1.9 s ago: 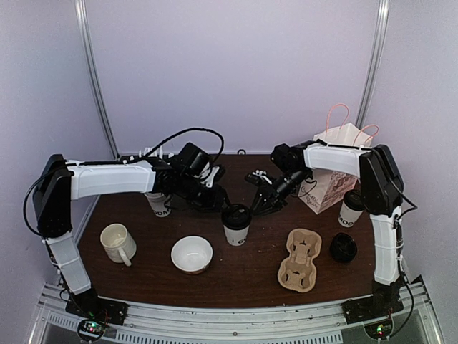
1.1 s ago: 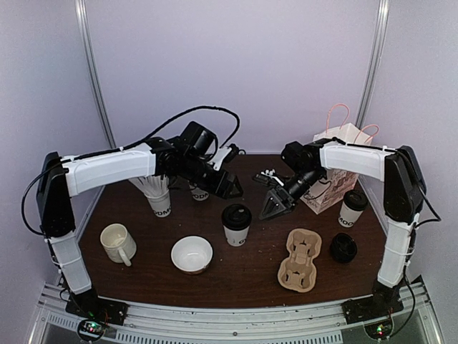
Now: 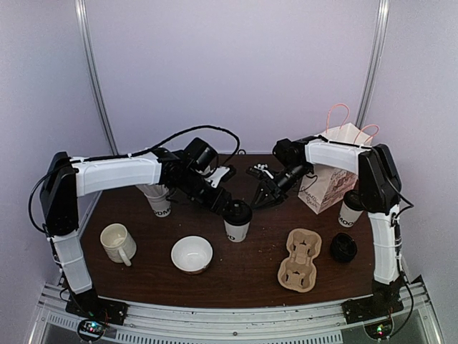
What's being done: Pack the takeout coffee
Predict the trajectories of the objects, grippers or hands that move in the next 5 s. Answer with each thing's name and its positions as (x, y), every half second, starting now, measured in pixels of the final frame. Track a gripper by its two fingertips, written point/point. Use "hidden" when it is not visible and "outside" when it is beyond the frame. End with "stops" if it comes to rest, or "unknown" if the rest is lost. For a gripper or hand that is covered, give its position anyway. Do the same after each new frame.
robot's left gripper: (221, 209)/(233, 213) (212, 192)/(222, 194) (215, 197)/(222, 197) (218, 204)/(224, 204) (220, 206)/(226, 205) (220, 209)/(224, 208) (218, 207)/(223, 207) (207, 191)/(218, 191) (180, 160)/(197, 162) (171, 164)/(189, 168) (170, 166)/(188, 169)
robot's right gripper: (253, 207)/(257, 209) (260, 212)/(265, 215) (254, 217)/(259, 220) (251, 218)/(255, 221) (249, 220)/(254, 223) (250, 221)/(255, 224) (250, 219)/(256, 220) (257, 210)/(263, 205) (242, 203)/(247, 181) (237, 221)/(241, 198) (233, 219)/(236, 201)

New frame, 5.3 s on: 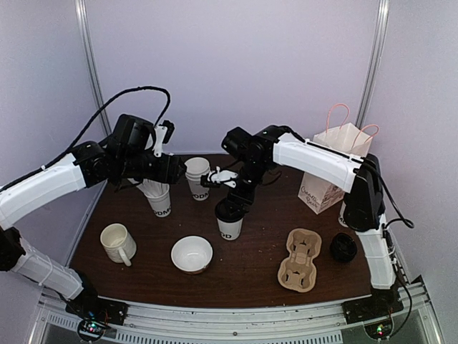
white coffee cup with black lid: (230, 219) (198, 209) (180, 211) (179, 217) stops
white paper bag with orange handles: (333, 168) (333, 168) (333, 168) (333, 168) (333, 168) (333, 168) (333, 168) (333, 168) (318, 174) (292, 185) (281, 190)
robot's left gripper: (167, 165)/(185, 169) (146, 150)/(166, 153) (144, 155)/(164, 158) (146, 157)/(166, 160) (149, 154)/(168, 159) (179, 166)/(193, 174) (200, 171)/(212, 181) (203, 175)/(216, 185) (204, 176)/(217, 186) (204, 175)/(217, 185) (222, 190)/(237, 200)
robot's right gripper: (229, 217)/(232, 200) (198, 208)/(204, 191) (179, 212)/(185, 195) (176, 219)/(183, 197) (187, 208)/(195, 185) (311, 123)/(325, 111) (372, 123)/(387, 120) (367, 136)/(380, 136) (347, 146)/(355, 148) (311, 148)/(317, 151) (311, 139)/(320, 142)

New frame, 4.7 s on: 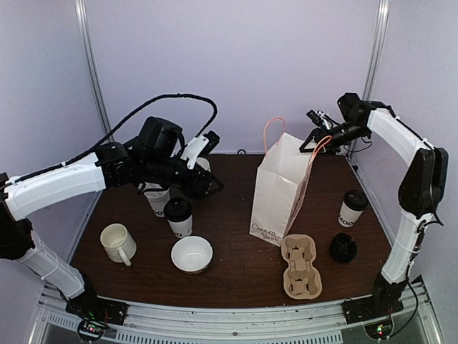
white paper bag with orange handles: (281, 189) (281, 190) (280, 190) (279, 188) (272, 185) (262, 183) (254, 180) (250, 178) (247, 176) stops
brown cardboard cup carrier: (301, 267) (301, 267) (301, 267) (301, 267) (301, 267) (301, 267) (301, 267) (302, 261) (301, 238) stops
robot's left gripper: (210, 178)/(223, 188) (224, 178)/(240, 185) (256, 156)/(270, 159) (262, 159)/(263, 160) (248, 152)/(249, 152) (242, 149)/(242, 149) (241, 145)/(246, 147) (218, 132)/(239, 141) (184, 116)/(209, 127) (174, 122)/(199, 134) (170, 124)/(195, 135)
robot's right gripper: (302, 150)/(310, 153) (316, 136)/(325, 137) (330, 154)/(340, 149) (333, 165)/(344, 158) (332, 195)/(336, 183) (323, 257)/(322, 242) (310, 251)/(315, 237) (300, 235)/(305, 227) (295, 214)/(302, 206) (306, 211)/(313, 202) (305, 246)/(309, 239)

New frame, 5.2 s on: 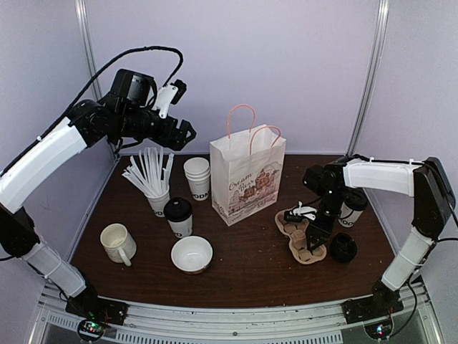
brown cardboard cup carrier: (301, 236) (301, 236) (302, 234) (305, 227) (301, 226) (301, 226) (301, 226) (301, 226) (301, 225) (303, 221) (312, 207)
robot's left gripper: (170, 124)/(195, 135) (171, 132)/(196, 144) (173, 134)/(197, 145) (173, 134)/(197, 146) (173, 134)/(197, 145) (173, 135)/(197, 145) (173, 135)/(197, 145) (173, 138)/(197, 149) (172, 138)/(195, 149) (176, 134)/(199, 145) (202, 115)/(224, 125)
robot's right gripper: (309, 250)/(313, 243) (313, 235)/(318, 227) (312, 237)/(319, 226) (313, 226)/(319, 215) (309, 214)/(315, 205) (298, 229)/(303, 222) (297, 229)/(303, 221) (294, 227)/(300, 219) (294, 229)/(301, 221) (296, 228)/(300, 222) (307, 211)/(311, 205)

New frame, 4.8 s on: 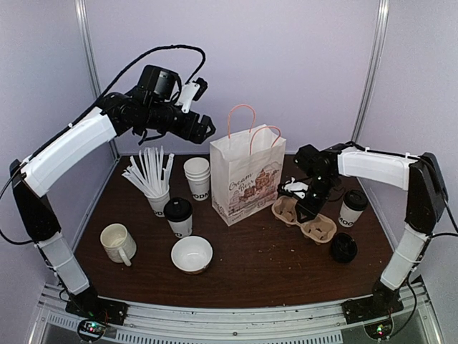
white paper bag with orange handles: (247, 176) (247, 176) (248, 176) (256, 181) (262, 190) (265, 202) (270, 213) (268, 223) (258, 224) (254, 224) (254, 224)
brown cardboard cup carrier: (304, 219) (320, 193) (334, 161) (328, 135) (320, 122) (317, 122) (316, 115) (312, 120) (288, 148) (262, 163) (248, 171)
robot's left gripper: (191, 121)/(214, 131) (214, 118)/(231, 125) (238, 130)/(238, 130) (254, 135)/(254, 135) (270, 140)/(270, 140) (274, 159)/(274, 159) (278, 159)/(278, 159) (277, 170)/(277, 170) (255, 176)/(259, 180) (227, 143)/(243, 158) (189, 135)/(210, 149)
robot's right gripper: (300, 221)/(304, 215) (314, 201)/(319, 195) (331, 163)/(337, 158) (328, 128)/(333, 122) (322, 133)/(322, 124) (323, 134)/(320, 124) (328, 117)/(325, 106) (324, 121)/(320, 110) (297, 159)/(291, 148) (269, 170)/(264, 158) (250, 172)/(246, 162)

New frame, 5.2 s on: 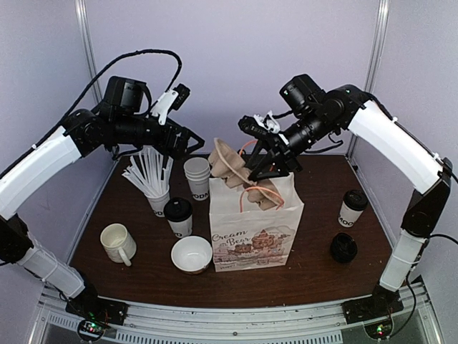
white paper bag with orange handles: (254, 224) (255, 224) (258, 224) (262, 222) (263, 222) (263, 222) (266, 220) (273, 214) (278, 223) (288, 247) (290, 249)
brown cardboard cup carrier: (245, 175) (253, 194) (258, 201) (259, 208) hidden hidden hidden hidden hidden hidden hidden
robot's left gripper: (181, 130)/(203, 143) (170, 130)/(194, 143) (170, 133)/(194, 145) (171, 136)/(194, 148) (171, 138)/(194, 150) (172, 141)/(195, 153) (179, 145)/(200, 158) (203, 151)/(216, 164) (230, 141)/(241, 152) (264, 144)/(276, 155) (255, 135)/(265, 146)
robot's right gripper: (251, 180)/(246, 170) (255, 201)/(251, 190) (263, 203)/(261, 193) (264, 215)/(262, 204) (269, 240)/(267, 230) (266, 250)/(265, 237) (265, 235)/(263, 211) (270, 210)/(268, 184) (279, 181)/(279, 154) (285, 167)/(287, 141) (287, 166)/(289, 143)

